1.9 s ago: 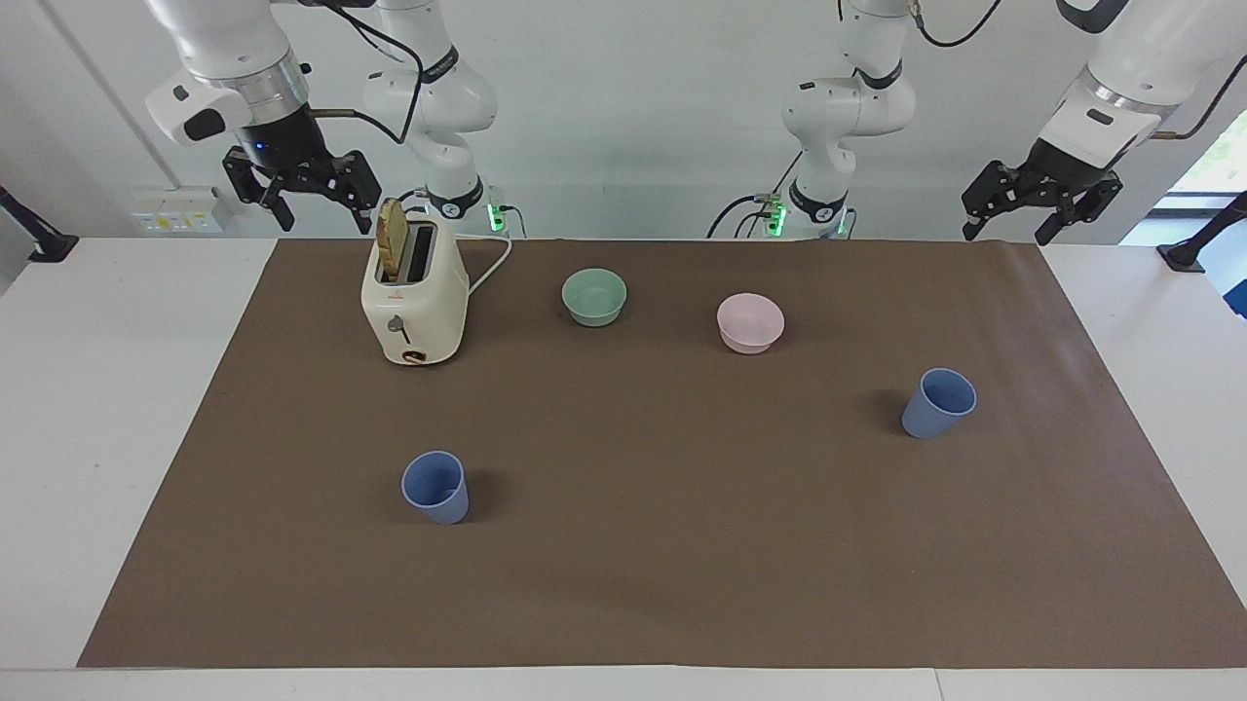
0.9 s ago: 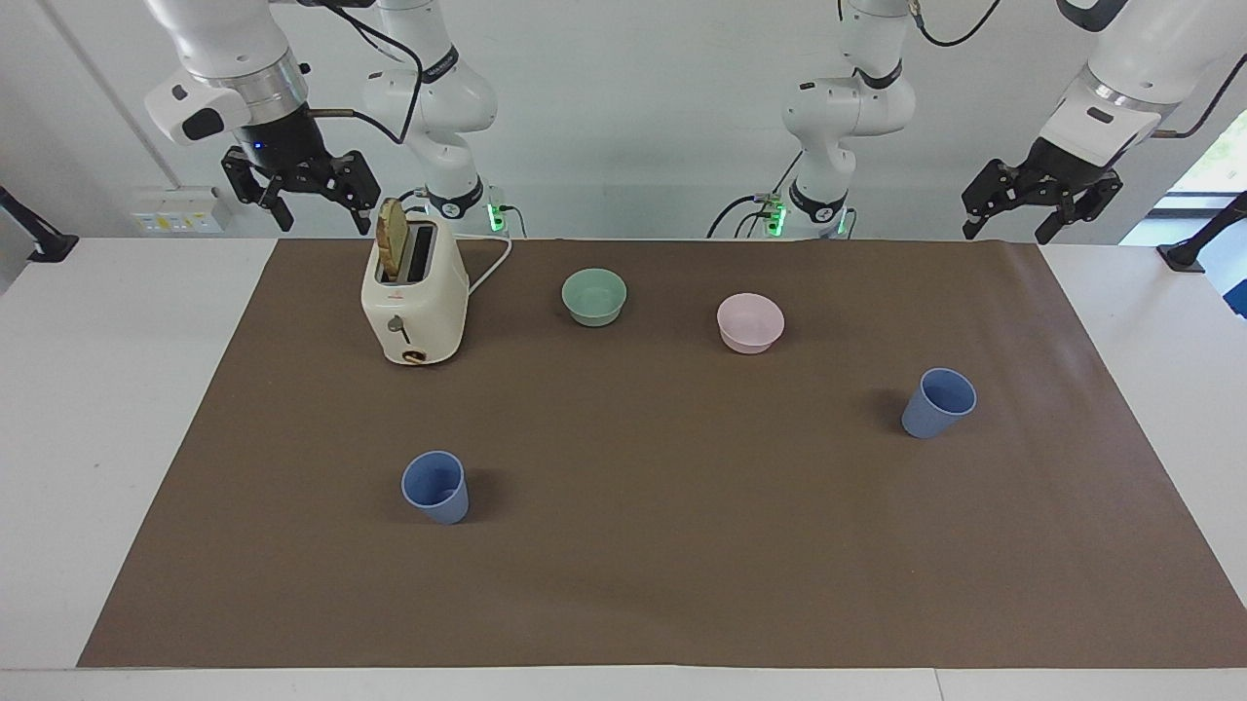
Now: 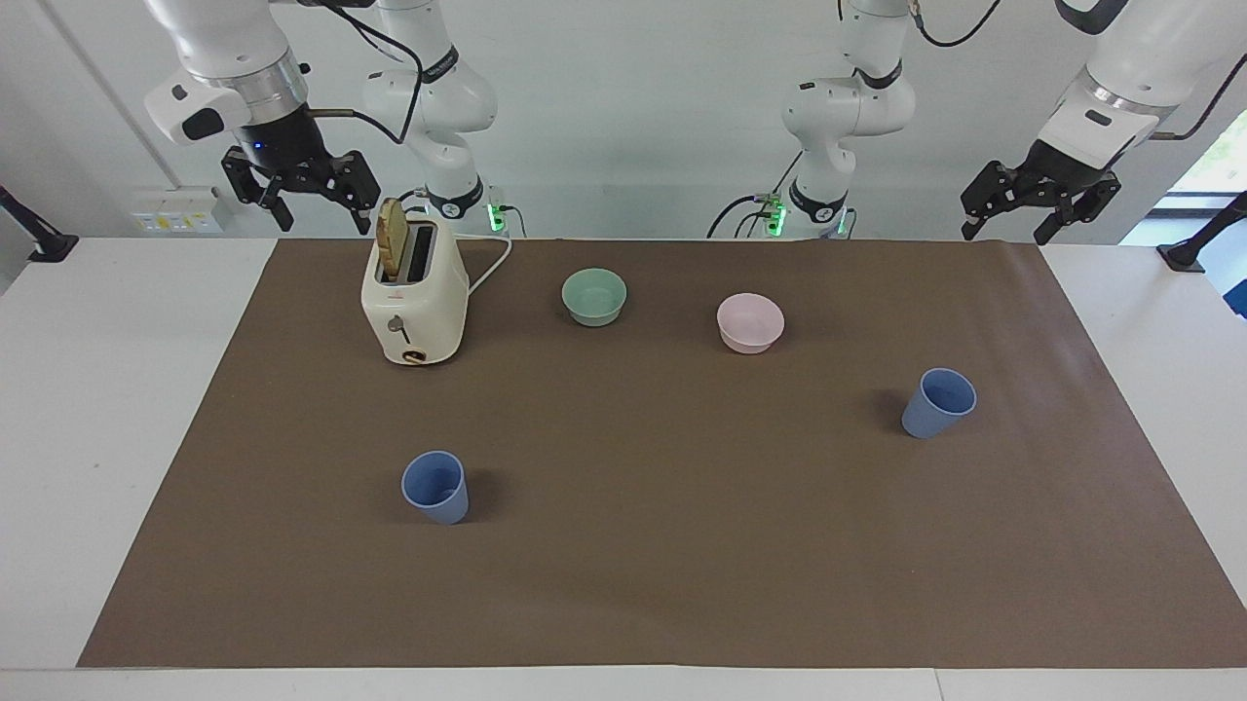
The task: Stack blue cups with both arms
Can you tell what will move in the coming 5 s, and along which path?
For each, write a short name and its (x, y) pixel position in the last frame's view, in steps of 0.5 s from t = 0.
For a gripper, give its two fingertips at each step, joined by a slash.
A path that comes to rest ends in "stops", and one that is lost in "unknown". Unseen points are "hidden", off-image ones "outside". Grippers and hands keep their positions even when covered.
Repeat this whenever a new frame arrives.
blue cup: (939, 401) (939, 401) (939, 401) (939, 401) (939, 401) (939, 401) (939, 401) (939, 401) (937, 399) (947, 397) (901, 395)
robot's left gripper: (972, 235)/(1039, 239) (972, 235)/(1039, 239) (972, 235)/(1039, 239) (969, 249)/(1035, 253) (973, 285)/(1036, 286) (995, 326)/(1052, 321) (965, 371)/(1014, 364) (953, 390)/(995, 380) (951, 393)/(970, 389) (965, 393)/(967, 393) (940, 385)/(942, 385)
robot's right gripper: (291, 226)/(363, 230) (291, 226)/(363, 230) (291, 226)/(363, 230) (291, 226)/(363, 230) (291, 226)/(364, 230) (292, 226)/(364, 230) (291, 227)/(363, 230) (291, 227)/(364, 230) (290, 227)/(362, 231) (288, 230)/(361, 235) (299, 257)/(372, 259)

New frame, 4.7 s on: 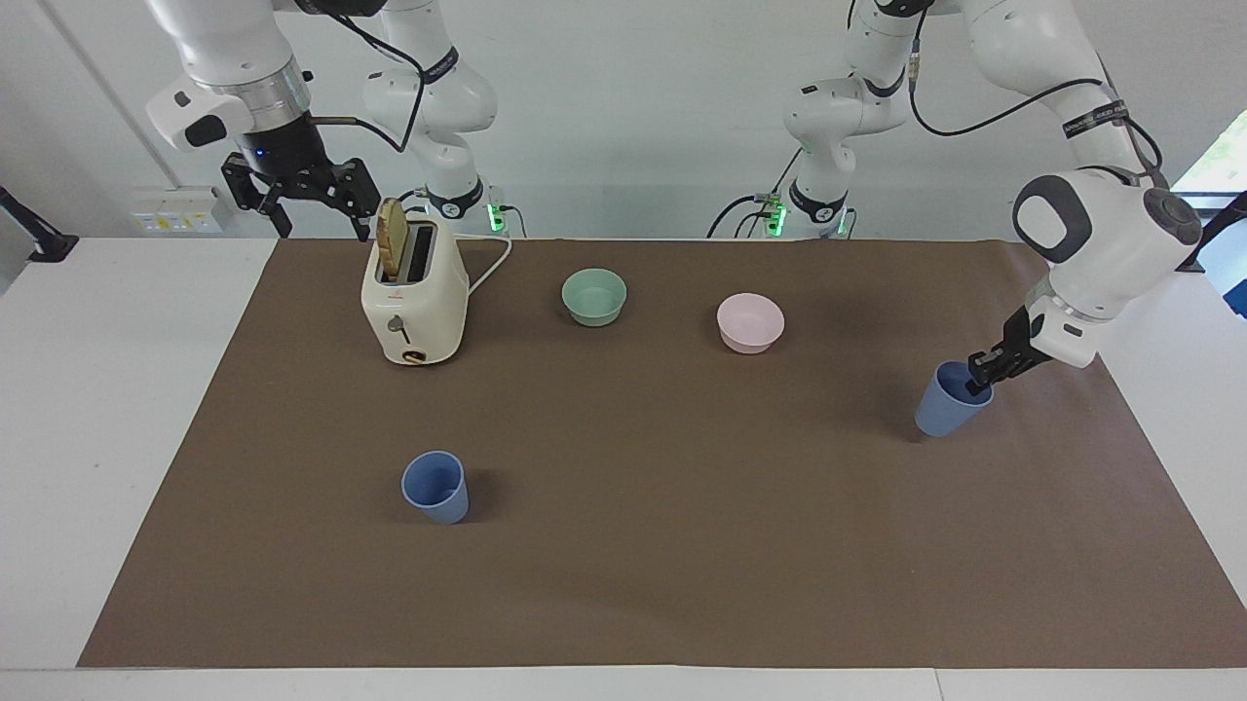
blue cup: (953, 397) (872, 394) (738, 404) (692, 421) (675, 424) stops
blue cup: (436, 487) (436, 487) (436, 487) (436, 487) (436, 487) (436, 487) (436, 487) (433, 492) (424, 489) (451, 454) (575, 389)
robot's left gripper: (975, 391)/(977, 391) (889, 384)/(892, 383) (753, 392)/(755, 391) (710, 411)/(712, 410) (693, 415)/(695, 414) (688, 418)/(705, 410) (749, 412)/(800, 395) (861, 376)/(916, 366) (930, 339)/(990, 339) (960, 290)/(1025, 291) (971, 238)/(1039, 241)
robot's right gripper: (290, 233)/(363, 237) (308, 278)/(382, 280) (319, 349)/(392, 349) (329, 415)/(399, 414) (344, 462)/(411, 461) (362, 487)/(426, 486) (369, 490)/(425, 488) (396, 492)/(404, 492) (391, 490)/(395, 490) (411, 445)/(415, 445) (542, 374)/(545, 374)

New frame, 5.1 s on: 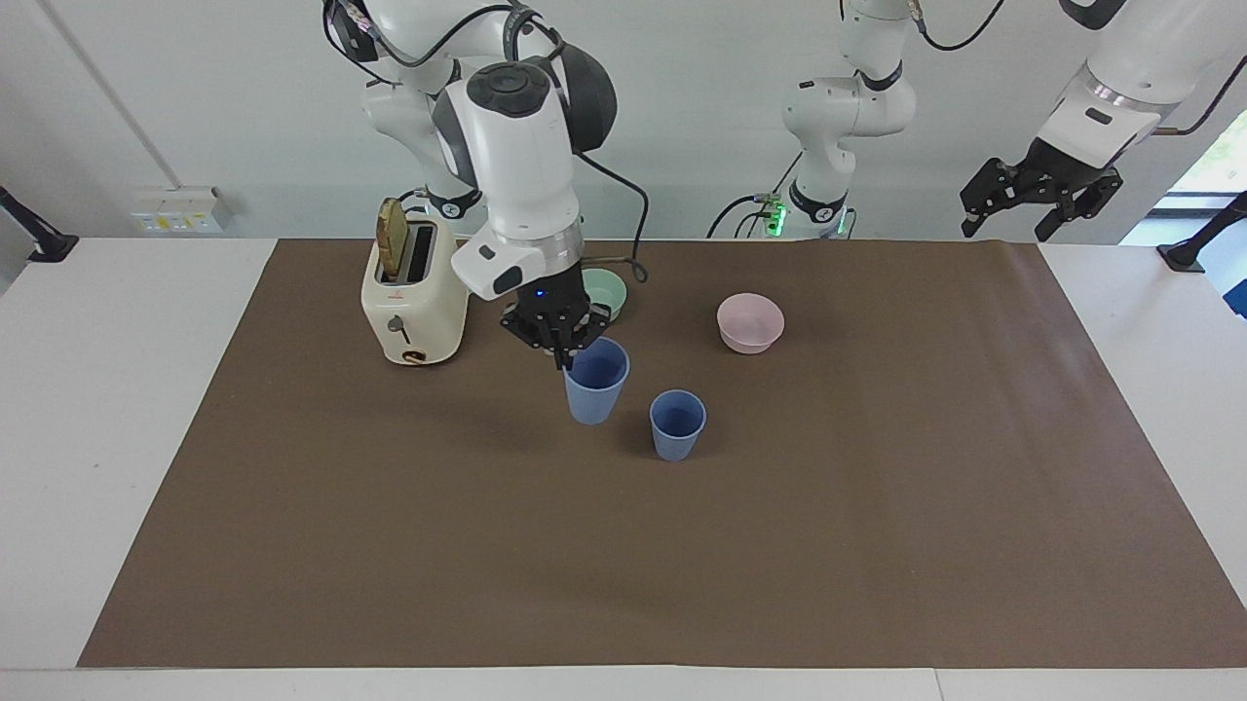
blue cup: (596, 380) (665, 357) (684, 380) (687, 392) (680, 399) (678, 409) stops
robot's right gripper: (562, 367)/(566, 367) (632, 345)/(635, 345) (666, 374)/(669, 374) (658, 381)/(661, 381) (650, 388)/(653, 388) (648, 399)/(651, 399) (629, 396)/(665, 396) (498, 335)/(564, 342) (329, 257)/(402, 264) (319, 227)/(393, 234) (316, 225)/(391, 233)

